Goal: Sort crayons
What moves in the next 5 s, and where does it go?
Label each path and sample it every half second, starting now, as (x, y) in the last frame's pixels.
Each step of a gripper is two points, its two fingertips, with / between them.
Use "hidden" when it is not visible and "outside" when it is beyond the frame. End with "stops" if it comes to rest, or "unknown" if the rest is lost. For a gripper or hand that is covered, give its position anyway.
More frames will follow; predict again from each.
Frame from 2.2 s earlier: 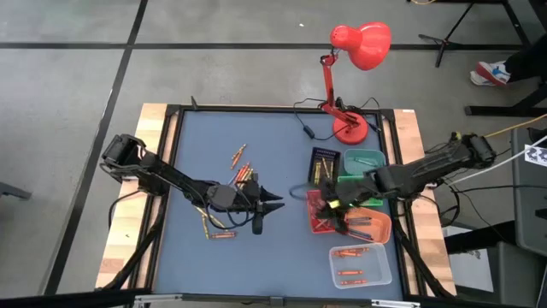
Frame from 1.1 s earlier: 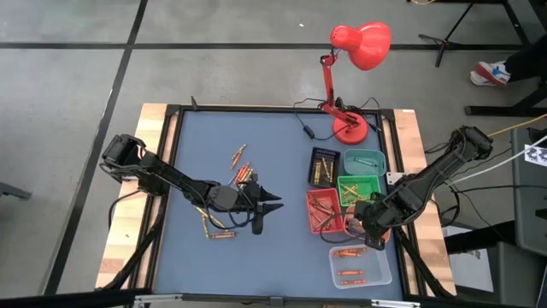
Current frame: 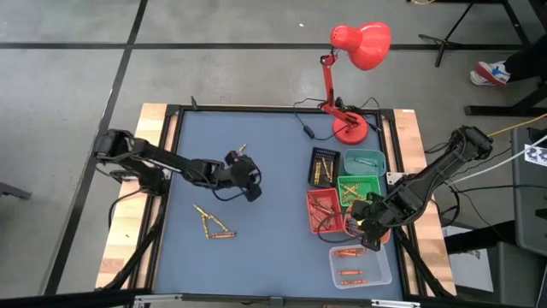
blue crayon: hidden hidden hidden hidden hidden hidden (253, 181) (272, 182) stops
orange crayon: hidden (242, 172) (242, 172) (243, 173) (247, 178) (256, 188) (265, 197) (269, 201) stops
orange crayon: hidden (244, 175) (244, 175) (244, 175) (250, 179) (263, 188) (274, 195) (279, 199) stops
yellow crayon: hidden (246, 177) (246, 177) (246, 177) (254, 183) (269, 194) (282, 204) (289, 209) stops
golden yellow crayon: hidden (244, 177) (244, 177) (244, 177) (250, 183) (263, 192) (274, 201) (279, 205) stops
robot's left gripper: (259, 170)/(261, 174) (231, 174)/(233, 178) (228, 180)/(231, 183) (227, 183)/(230, 187) (227, 186)/(228, 186) (236, 186)/(236, 186) (257, 189)/(257, 189) (268, 190)/(268, 190) stops
robot's right gripper: (359, 229)/(359, 227) (357, 228)/(358, 226) (355, 225)/(355, 223) (355, 225)/(355, 223) (352, 227)/(353, 225) (337, 223)/(337, 221) (330, 219)/(333, 210) (314, 203)/(316, 194) (287, 192)/(289, 182) (271, 191)/(272, 182) (270, 188)/(271, 179)

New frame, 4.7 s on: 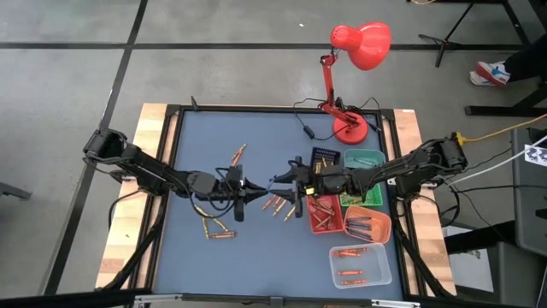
blue crayon: (271, 184) (271, 184) (271, 184) (271, 184) (280, 188) (290, 192) hidden hidden hidden hidden hidden
robot's left gripper: (268, 191)/(268, 191) (268, 191)/(268, 191) (268, 191)/(268, 191) (268, 191)/(268, 191) (268, 191)/(268, 193) (267, 192)/(268, 196) (267, 192)/(267, 197) (267, 192)/(267, 197) (266, 192)/(267, 197) (264, 192)/(265, 197) (268, 202)/(269, 206)
robot's right gripper: (270, 191)/(270, 182) (270, 186)/(271, 177) (270, 185)/(271, 178) (270, 182)/(271, 181) (270, 185)/(270, 184) (288, 192)/(288, 191) (340, 224)/(340, 223) (363, 221)/(363, 219) (361, 221)/(363, 215) (353, 218)/(355, 212) (337, 221)/(339, 214)

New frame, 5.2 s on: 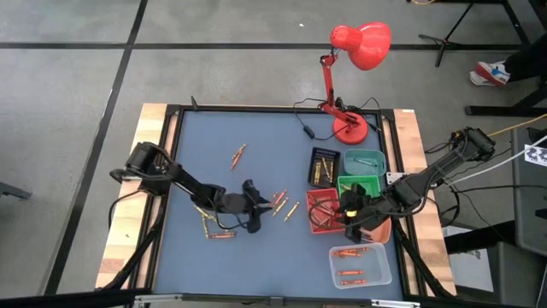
orange crayon: (270, 201) (270, 201) (270, 201) (268, 204) (268, 204) (270, 207) (284, 205) (291, 203) (295, 209) (293, 216) (291, 217)
orange crayon: (279, 198) (279, 198) (279, 198) (280, 199) (281, 199) (291, 205) stops
golden yellow crayon: (280, 207) (280, 207) (280, 207) (280, 207) (280, 207) (290, 212) stops
robot's left gripper: (272, 204)/(273, 209) (270, 198)/(272, 203) (269, 200)/(271, 205) (269, 206)/(270, 211) (266, 207)/(267, 211) (269, 209)/(269, 209) (281, 208)/(281, 208) (291, 206)/(291, 207) (295, 209)/(295, 209) (291, 218)/(291, 219) (289, 218)/(289, 218)
robot's right gripper: (334, 220)/(335, 213) (333, 220)/(334, 212) (332, 219)/(334, 212) (332, 219)/(334, 212) (332, 219)/(334, 212) (331, 216)/(333, 209) (324, 211)/(326, 204) (296, 207)/(298, 199) (289, 219)/(289, 211) stops

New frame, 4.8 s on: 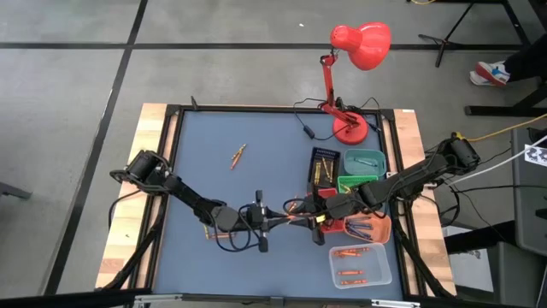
orange crayon: (291, 217) (291, 217) (307, 221) (323, 224) hidden (356, 255) (356, 255) (356, 255) (349, 263) (344, 268) (344, 269)
robot's left gripper: (289, 218)/(289, 218) (289, 218)/(289, 219) (289, 218)/(290, 222) (288, 223)/(288, 229) (287, 223)/(287, 230) (287, 223)/(287, 229) (285, 223)/(286, 229) (284, 220)/(285, 226) (294, 217)/(295, 223) (287, 215)/(288, 220) (285, 217)/(287, 222)
robot's right gripper: (290, 222)/(290, 214) (290, 219)/(290, 217) (291, 220)/(291, 219) (317, 232)/(317, 231) (354, 255)/(354, 253) (359, 260)/(359, 258) (358, 261)/(357, 255) (358, 262)/(357, 254) (355, 260)/(355, 253) stops

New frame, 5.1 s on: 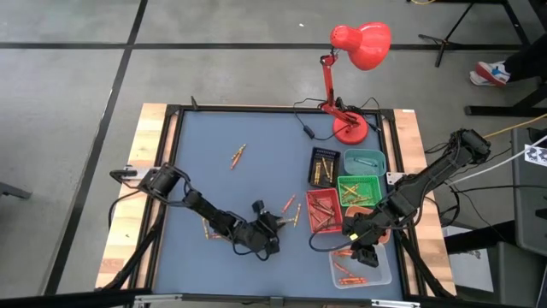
golden yellow crayon: (284, 221) (284, 222) (290, 222) (302, 197) (310, 163) (329, 165) (327, 168) stops
robot's left gripper: (284, 219)/(285, 224) (283, 222)/(283, 225) (288, 224)/(288, 225) (301, 197)/(301, 198) (307, 162)/(307, 163) (331, 166)/(332, 167) (332, 169)/(334, 173) (315, 179)/(317, 184) (294, 204)/(296, 209) (287, 203)/(289, 208) (286, 207)/(287, 209)
robot's right gripper: (352, 258)/(352, 250) (352, 258)/(352, 250) (352, 257)/(352, 250) (346, 251)/(346, 244) (341, 246)/(342, 238) (339, 243)/(340, 235) (339, 243)/(340, 235) (339, 243)/(340, 235) (338, 242)/(338, 234) (337, 242)/(338, 234) (334, 238)/(335, 230)

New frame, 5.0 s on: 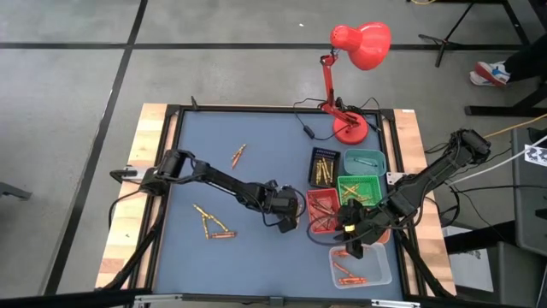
orange crayon: hidden hidden (298, 210) (313, 214) (315, 216) (315, 218) (312, 222) hidden hidden (347, 254) (347, 254)
robot's left gripper: (286, 207)/(287, 209) (285, 208)/(285, 208) (293, 211)/(293, 212) (310, 212)/(310, 212) (310, 216)/(310, 217) (310, 217)/(310, 217) (310, 219)/(310, 222) (302, 231)/(302, 236) (276, 233)/(276, 238) (230, 235)/(230, 240) (224, 239)/(224, 244)
robot's right gripper: (334, 238)/(335, 230) (328, 228)/(330, 220) (320, 219)/(322, 211) (314, 222)/(316, 214) (312, 218)/(314, 210) (313, 216)/(313, 214) (313, 222)/(313, 221) (342, 262)/(341, 261) (356, 259)/(356, 255) stops

